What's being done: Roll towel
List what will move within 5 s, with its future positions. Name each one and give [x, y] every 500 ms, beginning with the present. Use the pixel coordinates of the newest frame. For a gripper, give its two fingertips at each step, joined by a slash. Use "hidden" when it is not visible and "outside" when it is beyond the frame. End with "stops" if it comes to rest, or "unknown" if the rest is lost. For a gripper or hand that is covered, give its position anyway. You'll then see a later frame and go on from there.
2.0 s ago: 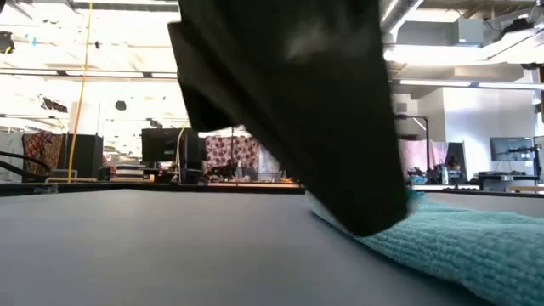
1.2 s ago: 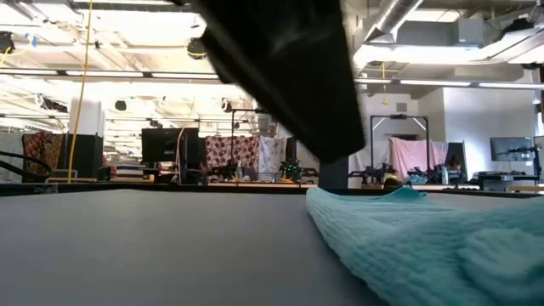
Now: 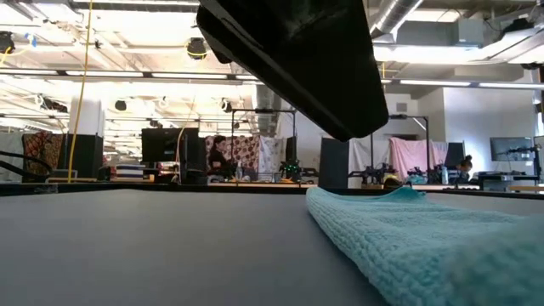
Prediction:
turquoise towel: [440, 245] [438, 248] [435, 247] [429, 222] [426, 204] [428, 206] [427, 203] [434, 227] [440, 252] [450, 245] [453, 247]
robot's left gripper: [376, 90]/[394, 79] [388, 77]/[410, 62] [388, 80]/[410, 66] [384, 88]/[401, 80] [381, 79]/[397, 70] [390, 6]/outside [404, 21]/outside [352, 219]/[344, 244] [340, 263]/[332, 297] [336, 285]/[336, 293] [337, 279]/[337, 299]

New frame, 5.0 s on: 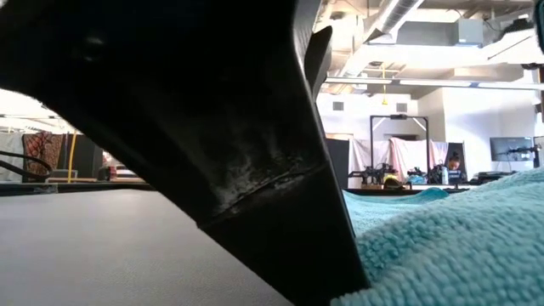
turquoise towel: [453, 247] [453, 247] [451, 247] [447, 244] [446, 244] [446, 245] [446, 247] [444, 242] [437, 228] [430, 213] [424, 219]
robot's left gripper: [337, 279]/[337, 299] [339, 278]/[338, 298] [325, 268]/[323, 290] [359, 239]/[362, 257] [366, 226]/[372, 241] [370, 218]/[376, 231] [369, 213]/[375, 225] [372, 212]/[381, 224] [365, 213]/[373, 224] [365, 201]/[371, 210] outside

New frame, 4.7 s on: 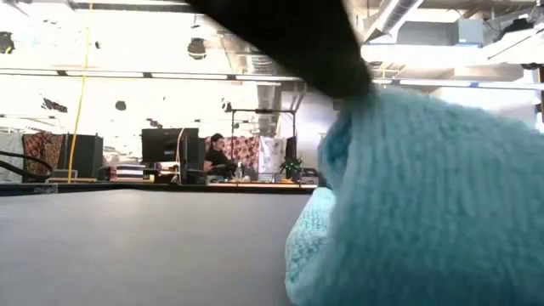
turquoise towel: [427, 207] [423, 227] [421, 243] [427, 244] [431, 244] [433, 243] [436, 242] [439, 239] [446, 231] [462, 217] [460, 203]
robot's left gripper: [384, 49]/[388, 42] outside [452, 145]/[493, 147] [387, 294]/outside [391, 296]/outside [376, 266]/[376, 266] [425, 198]/[426, 198] [391, 205]/[391, 205] [494, 157]/[495, 157] outside [432, 145]/[432, 144]

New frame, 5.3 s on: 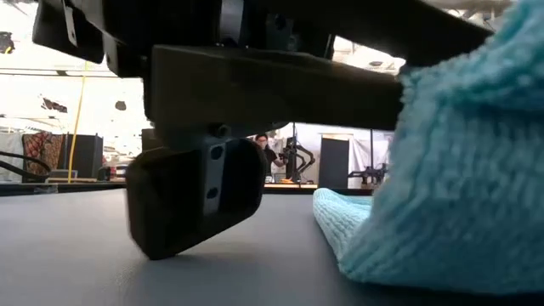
turquoise towel: [461, 178] [444, 179] [413, 180] [388, 204] [375, 207] [358, 196] [353, 192] [365, 200] [373, 180] [380, 147] [339, 178]
robot's left gripper: [452, 162]/[453, 161] outside outside outside outside outside outside outside outside outside outside

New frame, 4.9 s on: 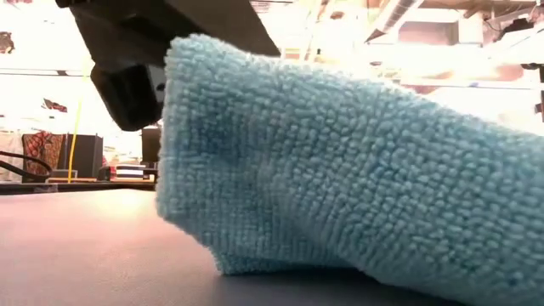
turquoise towel: [342, 176] [328, 187] [328, 188] [328, 190] [328, 216] [344, 233] [344, 222] [382, 237] [380, 229] [375, 243] [388, 250]
robot's left gripper: [273, 7]/[273, 7] [202, 27]/[202, 27] outside outside [283, 63]/[254, 6] [254, 149]/[235, 142] outside [298, 193]/[289, 214] [333, 79]/[337, 68] [335, 133]/[340, 133] [307, 263]/[306, 304]

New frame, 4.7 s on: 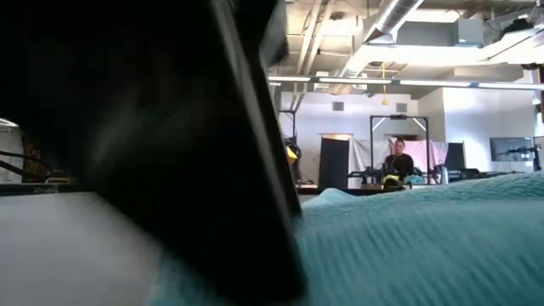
turquoise towel: [372, 249] [399, 251] [428, 251] [463, 235] [489, 216] [497, 211] [493, 216] [488, 227] stops
robot's left gripper: [320, 198]/[323, 214] [308, 257]/[311, 295] [363, 260]/[367, 261] [484, 208]/[485, 208] outside outside [533, 148]/[534, 148] [456, 213]/[456, 213] [459, 210]/[460, 210] outside outside

